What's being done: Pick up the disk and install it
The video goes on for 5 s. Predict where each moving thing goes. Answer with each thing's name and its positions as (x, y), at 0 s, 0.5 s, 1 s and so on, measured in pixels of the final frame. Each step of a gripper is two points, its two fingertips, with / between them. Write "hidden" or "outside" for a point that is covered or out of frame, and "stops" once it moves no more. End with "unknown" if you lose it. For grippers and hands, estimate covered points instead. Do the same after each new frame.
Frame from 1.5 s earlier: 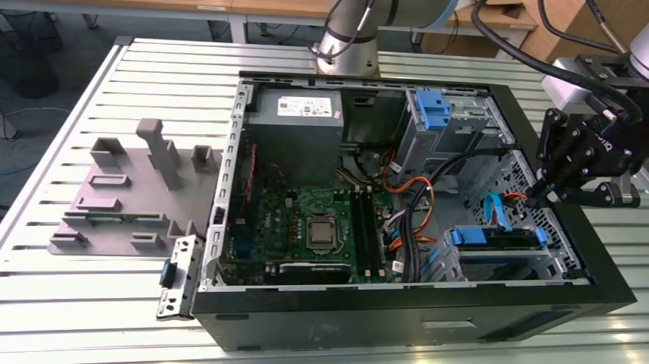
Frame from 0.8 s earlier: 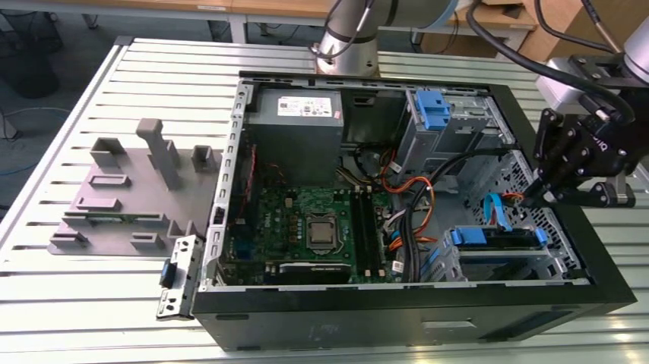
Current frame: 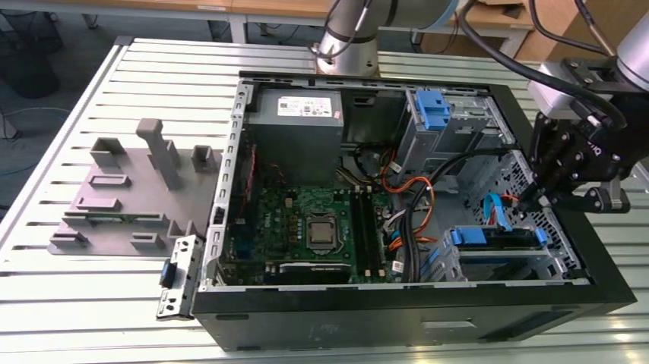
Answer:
power cable with orange wires and black plug: (514, 203) (515, 206) (516, 209) (517, 212) (517, 214) (518, 217) stops
black robot gripper: (521, 211)/(518, 205) (523, 215)/(520, 209) (524, 219)/(521, 213) (525, 223)/(522, 217) (525, 227)/(522, 221) (526, 230)/(523, 224) (526, 234)/(523, 228) stops

